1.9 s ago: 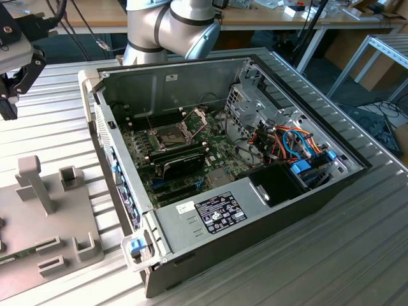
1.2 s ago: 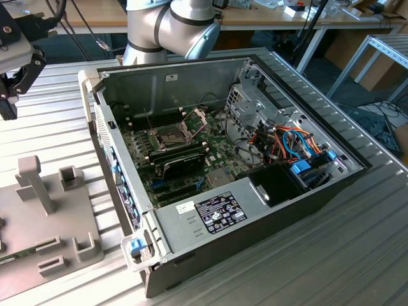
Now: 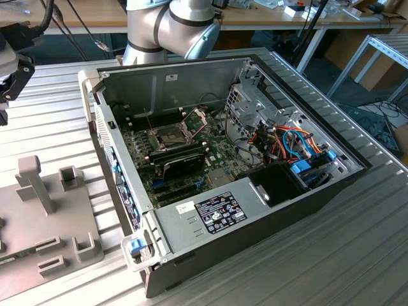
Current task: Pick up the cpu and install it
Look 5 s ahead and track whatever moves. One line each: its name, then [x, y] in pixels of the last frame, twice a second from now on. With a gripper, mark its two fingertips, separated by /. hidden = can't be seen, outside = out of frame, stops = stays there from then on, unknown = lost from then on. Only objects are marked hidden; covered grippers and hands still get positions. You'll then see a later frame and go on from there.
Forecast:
gripper: [1, 120]/[1, 120] outside outside outside outside outside outside outside outside outside outside

